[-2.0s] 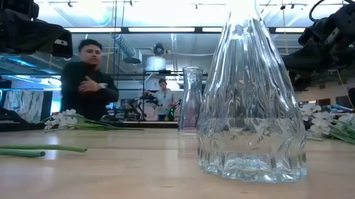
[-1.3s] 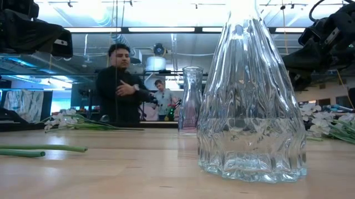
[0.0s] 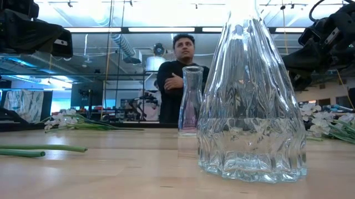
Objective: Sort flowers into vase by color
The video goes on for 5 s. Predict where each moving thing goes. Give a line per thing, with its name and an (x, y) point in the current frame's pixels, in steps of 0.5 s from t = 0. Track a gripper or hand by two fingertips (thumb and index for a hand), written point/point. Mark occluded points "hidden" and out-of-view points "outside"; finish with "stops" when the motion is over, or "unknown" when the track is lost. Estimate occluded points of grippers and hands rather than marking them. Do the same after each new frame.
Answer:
hand on the right: (172, 74)/(165, 81) (171, 71)/(164, 80) (180, 71)/(172, 78) (186, 72)/(180, 78) (186, 72)/(179, 78) (186, 72)/(179, 78) (184, 71)/(178, 78) (184, 71)/(178, 78) (197, 52)/(187, 55) (213, 33)/(201, 32) (219, 30)/(209, 28)
robot's left gripper: (58, 30)/(57, 29) (58, 30)/(57, 29) (58, 30)/(57, 29) (58, 30)/(57, 29) (58, 30)/(57, 29) (58, 30)/(57, 29) (65, 29)/(63, 28) (65, 25)/(64, 24) (65, 18)/(64, 17) (70, 24)/(69, 22) (80, 31)/(80, 30)

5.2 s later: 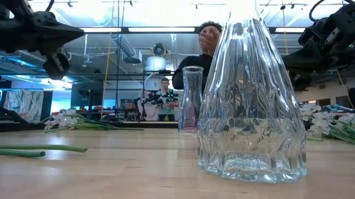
hand on the right: (219, 32)/(210, 29) (220, 32)/(211, 30) (220, 33)/(208, 33) (217, 36)/(204, 38) (206, 47)/(197, 45) (185, 70)/(179, 75) (183, 70)/(176, 75) (183, 69)/(176, 76) (181, 69)/(174, 77) (177, 71)/(170, 80) (174, 75)/(169, 85)
robot's left gripper: (83, 34)/(83, 33) (83, 34)/(83, 33) (84, 34)/(83, 33) (87, 31)/(87, 30) (90, 23)/(89, 22) outside outside outside outside (130, 25)/(152, 9) (20, 22)/(71, 20)
robot's right gripper: (276, 63)/(275, 64) (276, 63)/(275, 64) (276, 63)/(275, 64) (274, 25)/(273, 27) (281, 3)/(280, 6) outside (256, 9)/(257, 10) (298, 4)/(299, 14) outside/(289, 7) (274, 1)/(277, 16) (268, 11)/(271, 23)

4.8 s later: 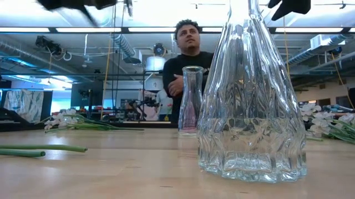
hand on the right: (174, 75)/(169, 85) outside outside outside (296, 65)/(290, 75) (333, 59)/(326, 71) outside outside outside outside outside
robot's left gripper: (94, 31)/(127, 20) outside/(11, 18) outside outside outside outside outside outside outside outside outside
robot's right gripper: (270, 8)/(273, 20) (266, 14)/(269, 25) (262, 4)/(267, 19) outside outside outside outside outside outside outside outside

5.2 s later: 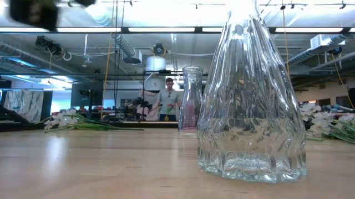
yellow tulip with green stem: hidden hidden (201, 13) (208, 11) (213, 13) (213, 17) (218, 17) (221, 16) (219, 18) hidden hidden

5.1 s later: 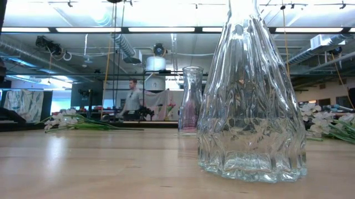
yellow tulip with green stem: hidden hidden hidden (212, 11) (207, 20) (201, 29) (201, 31) stops
robot's left gripper: outside outside (156, 36)/(164, 23) (115, 35)/(123, 30) (115, 37)/(122, 30) (122, 32)/(130, 24) (132, 29)/(139, 20) (134, 26)/(141, 14) stops
robot's right gripper: outside outside outside outside (197, 4)/(198, 4) (206, 10)/(206, 10) (207, 8)/(207, 8) (207, 28)/(207, 29) (197, 48)/(197, 49) (198, 45)/(198, 46) (198, 49)/(199, 49)

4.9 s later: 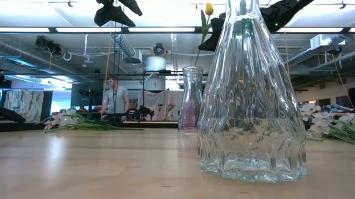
yellow tulip with green stem: (204, 32) (201, 33) (200, 34) (202, 42) (196, 63) (196, 69) (197, 69) stops
hand on the right: outside outside outside outside outside outside outside outside (335, 59)/(325, 69) (302, 75)/(302, 82) (314, 71)/(318, 80)
robot's left gripper: (134, 27)/(141, 16) (135, 27)/(141, 16) (135, 27)/(141, 16) (135, 27)/(141, 16) (135, 26)/(141, 16) (135, 27)/(141, 16) (135, 27)/(141, 16) (134, 28)/(141, 17) (134, 28)/(141, 18) (122, 34)/(133, 22) (68, 33)/(92, 25)
robot's right gripper: (198, 48)/(199, 48) (197, 51)/(197, 51) (195, 53)/(196, 53) (194, 52)/(195, 53) (187, 50)/(190, 54) (188, 49)/(192, 56) (186, 48)/(191, 53) (187, 41)/(193, 47) (188, 26)/(193, 33) outside outside

